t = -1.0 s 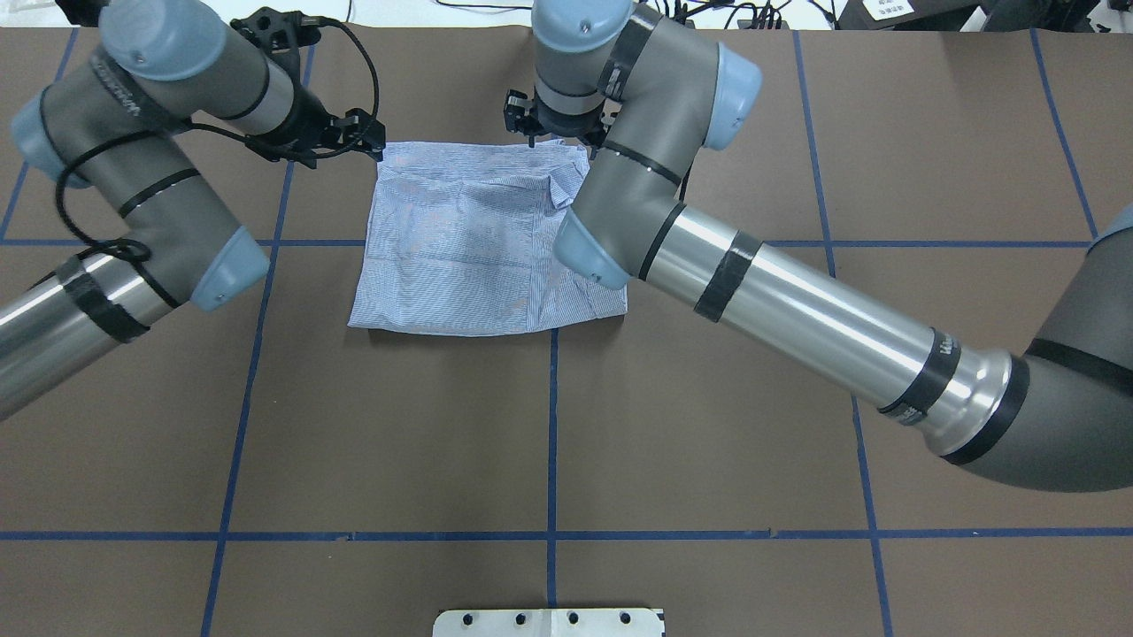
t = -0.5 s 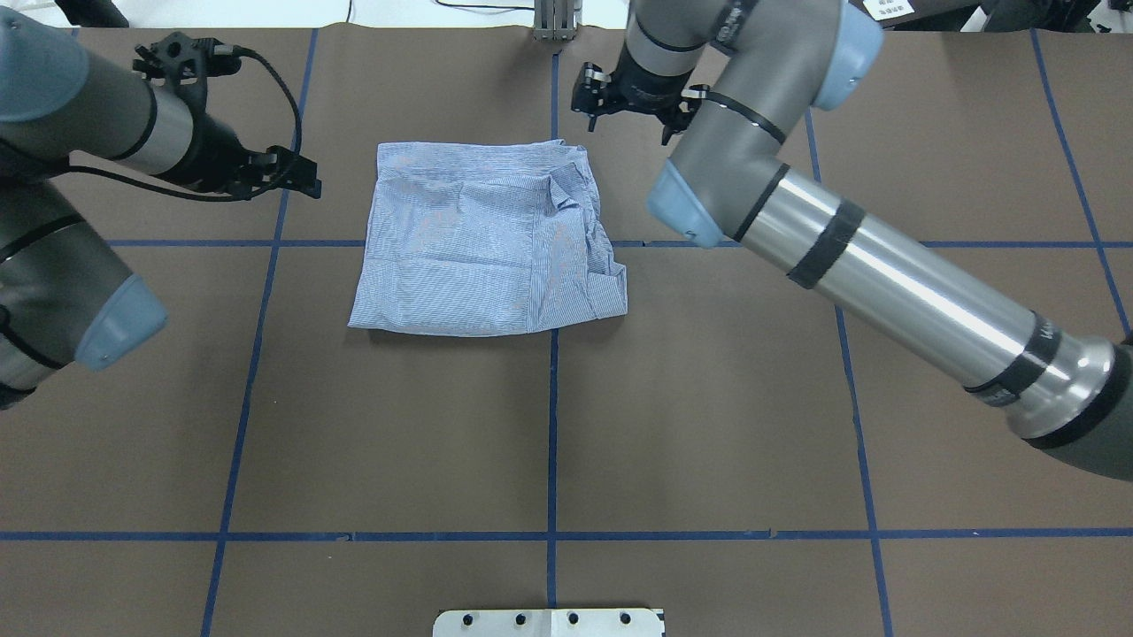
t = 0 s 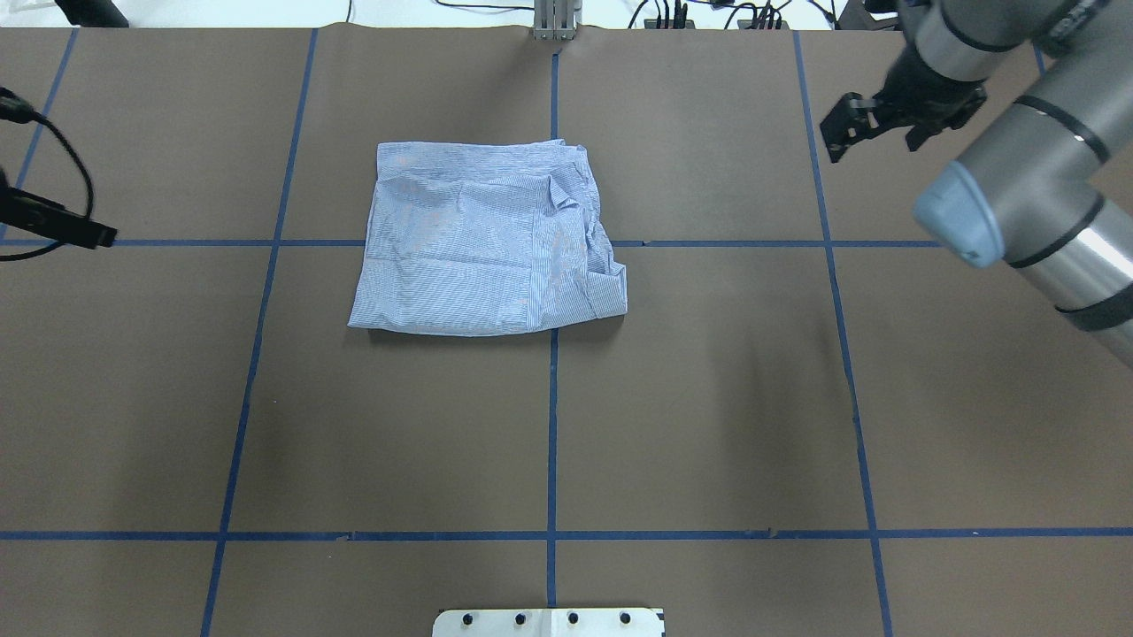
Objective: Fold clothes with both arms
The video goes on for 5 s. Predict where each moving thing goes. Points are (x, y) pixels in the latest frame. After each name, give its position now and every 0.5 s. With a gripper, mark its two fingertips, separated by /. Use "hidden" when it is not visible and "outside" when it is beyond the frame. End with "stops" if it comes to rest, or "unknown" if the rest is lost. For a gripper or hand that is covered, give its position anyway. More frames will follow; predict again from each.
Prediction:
robot's left gripper: (37, 209)/(104, 238) outside outside outside outside outside outside stops
robot's right gripper: (836, 158)/(908, 147) (1079, 204)/outside outside outside outside outside outside stops

